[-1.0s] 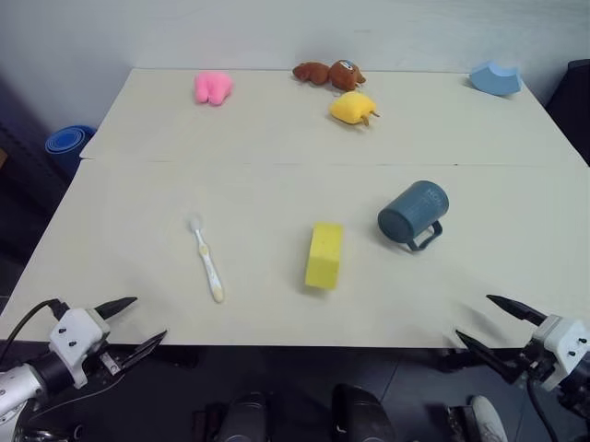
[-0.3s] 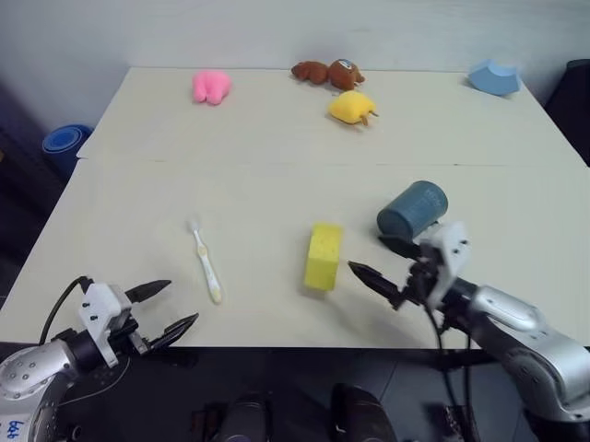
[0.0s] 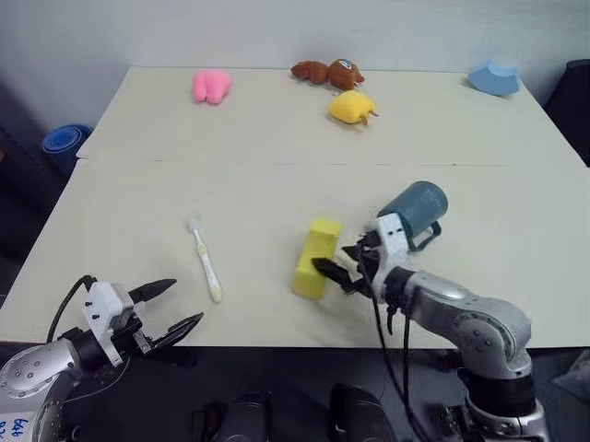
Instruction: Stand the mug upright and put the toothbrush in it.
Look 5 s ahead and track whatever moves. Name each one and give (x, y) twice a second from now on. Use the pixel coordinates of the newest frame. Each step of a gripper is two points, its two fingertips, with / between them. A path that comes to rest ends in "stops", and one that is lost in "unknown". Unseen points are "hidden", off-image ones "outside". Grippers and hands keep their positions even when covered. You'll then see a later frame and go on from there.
yellow foam block: (317, 259) (305, 257) (536, 211) (550, 225) (551, 218) (549, 218) (542, 216) stops
dark teal mug: (414, 214) (404, 212) (407, 212) (407, 210) (412, 210) (409, 210) (390, 215) (371, 209) (353, 216) (345, 219) (343, 220)
white and yellow toothbrush: (206, 260) (196, 263) (201, 262) (200, 262) (204, 261) (201, 261) (196, 263) stops
left gripper: (177, 281)/(204, 313) (213, 271)/(233, 314) (248, 265)/(263, 313) (246, 261)/(262, 306) (242, 259)/(259, 300) (242, 260)/(259, 303) (242, 255)/(260, 298) (237, 246)/(258, 288) (230, 233)/(254, 273) (221, 227)/(248, 264) (123, 258)/(159, 279)
right gripper: (339, 248)/(312, 260) (313, 254)/(300, 263) (531, 214)/(524, 217) (505, 240)/(499, 243) (455, 250)/(450, 254) (424, 226)/(421, 230) (406, 219)/(404, 224) (390, 203)/(388, 208) (374, 199)/(371, 208) (374, 203)/(360, 227) (415, 228)/(396, 272)

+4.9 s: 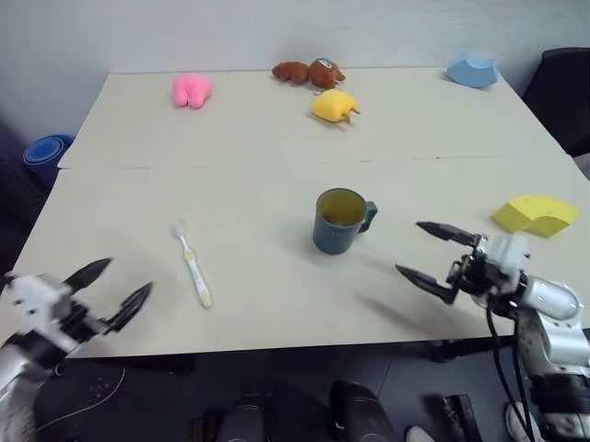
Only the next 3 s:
yellow foam block: (536, 215) (544, 222) (550, 226) stops
dark teal mug: (342, 220) (349, 221) (355, 223) stops
white and yellow toothbrush: (193, 264) (199, 263) (205, 261) (207, 254) (291, 123) (392, 159) (383, 212)
left gripper: (112, 259)/(153, 283) (166, 257)/(181, 266) (209, 257)/(213, 262) (219, 248)/(219, 253) (295, 127)/(299, 131) (383, 159)/(391, 169) (360, 158)/(383, 186)
right gripper: (416, 224)/(395, 266) (412, 245)/(398, 294) (413, 255)/(400, 307) (421, 252)/(404, 303) (465, 238)/(435, 284) (483, 233)/(444, 277) (484, 228)/(442, 272)

